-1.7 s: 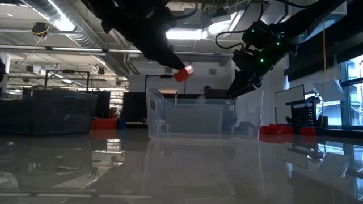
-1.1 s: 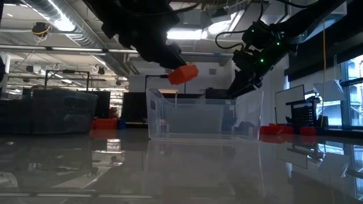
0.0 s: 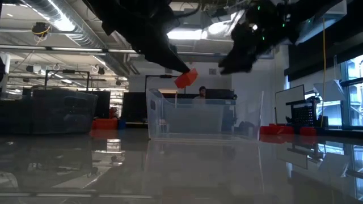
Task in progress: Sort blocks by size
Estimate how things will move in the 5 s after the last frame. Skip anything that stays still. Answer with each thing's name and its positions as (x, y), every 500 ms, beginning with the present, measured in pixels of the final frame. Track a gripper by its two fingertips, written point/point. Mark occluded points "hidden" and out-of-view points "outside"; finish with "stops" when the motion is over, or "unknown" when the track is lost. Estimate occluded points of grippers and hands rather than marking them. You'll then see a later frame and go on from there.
small red block: (186, 78) (191, 83) (195, 110) (196, 126) stops
long red block: (105, 124) (105, 124) (105, 124) (105, 124) (105, 124) (106, 124) (106, 124) (109, 119) (125, 95) (145, 71) (165, 60)
robot's left gripper: (189, 73)/(186, 71) (195, 66)/(192, 64) (194, 61)/(191, 58) (141, 69)/(143, 70) (113, 100)/(117, 102) (106, 111)/(110, 114) (106, 120)/(110, 122) (106, 125)/(108, 127) (118, 110)/(119, 111) (148, 69)/(149, 67) (170, 61)/(169, 58)
robot's right gripper: (218, 64)/(219, 72) (196, 51)/(197, 59) (199, 71)/(200, 76) (229, 64)/(234, 65) (229, 77)/(234, 75) stops

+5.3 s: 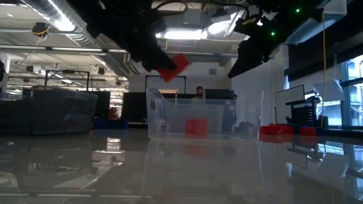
long red block: (173, 67) (178, 78) (174, 122) (174, 130) stops
gray translucent bin: (49, 111) (49, 111) (49, 111) (49, 111) (49, 111) (49, 111) (49, 111) (49, 111) (49, 111) (50, 108) (54, 102)
robot's left gripper: (176, 71)/(175, 69) (180, 83)/(179, 81) (176, 81)/(174, 75) (127, 80)/(131, 80) (91, 106)/(98, 109) (82, 120)/(88, 124) (97, 123)/(102, 126) (126, 116)/(128, 116) (130, 106)/(119, 109) (130, 115)/(116, 118) (130, 127)/(116, 130)

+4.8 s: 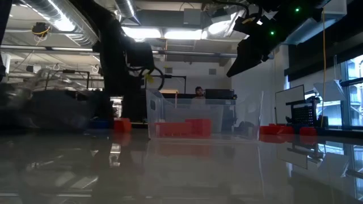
long red block: (122, 125) (119, 126) (120, 125) (121, 117) (136, 93) (164, 71) (176, 91) (182, 123) (183, 130) stops
gray translucent bin: (52, 103) (57, 100) (61, 100) (63, 107) (65, 111) stops
robot's left gripper: (128, 125)/(114, 128) (130, 127)/(118, 130) (126, 128)/(121, 129) (126, 120)/(122, 121) (145, 86)/(142, 86) (176, 63)/(172, 61) (184, 72)/(179, 69) (168, 53)/(161, 44) (127, 49)/(127, 45) (114, 80)/(119, 81) (90, 109)/(99, 112)

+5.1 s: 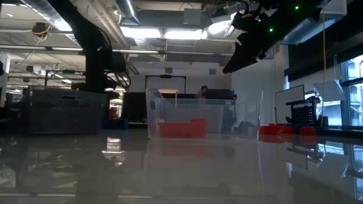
small blue block: (123, 124) (123, 124) (123, 124) (123, 124) (123, 124) (123, 124) (124, 124) (125, 124) (136, 110) (165, 87) (178, 86)
robot's left gripper: (91, 112)/(100, 116) (89, 114)/(98, 117) (91, 119)/(99, 121) (96, 107)/(105, 109) (118, 103)/(123, 105) (121, 112)/(123, 114) (123, 123)/(122, 126) (124, 127)/(124, 128) (134, 111)/(134, 112) (167, 89)/(168, 89) (180, 89)/(181, 89)

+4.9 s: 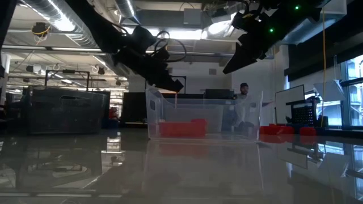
blue block: (108, 124) (108, 124) (108, 124) (108, 124) (108, 124) (108, 124) (108, 124) (109, 124) (117, 124) (128, 125) (134, 126)
robot's left gripper: (178, 90)/(180, 89) (189, 92)/(190, 91) (187, 100)/(190, 99) (170, 82)/(174, 81) (131, 89)/(135, 89) (118, 103)/(124, 103) (115, 110)/(122, 110) (114, 120)/(122, 121) (119, 120)/(126, 122) (127, 114)/(131, 115) (127, 109)/(135, 108)

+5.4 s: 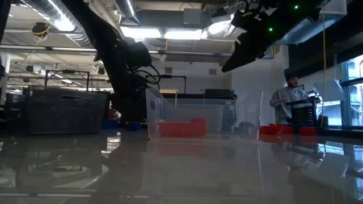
blue block: (134, 126) (134, 126) (142, 106) (149, 87) (155, 74) (157, 89) (159, 104) (161, 116) stops
robot's left gripper: (132, 121)/(140, 121) (131, 125)/(139, 126) (128, 127)/(131, 129) (134, 112)/(137, 113) (160, 65)/(161, 61) (179, 74)/(179, 70) (186, 89)/(187, 85) (164, 71)/(163, 65) (156, 74)/(155, 69) stops
robot's right gripper: (223, 71)/(227, 70) (223, 71)/(227, 70) (223, 72)/(227, 70) (223, 71)/(227, 70) (223, 71)/(227, 70) (223, 71)/(227, 70) (223, 71)/(227, 70) (232, 66)/(238, 65) (258, 92)/(267, 93) (271, 116)/(283, 115) (276, 128)/(288, 126)

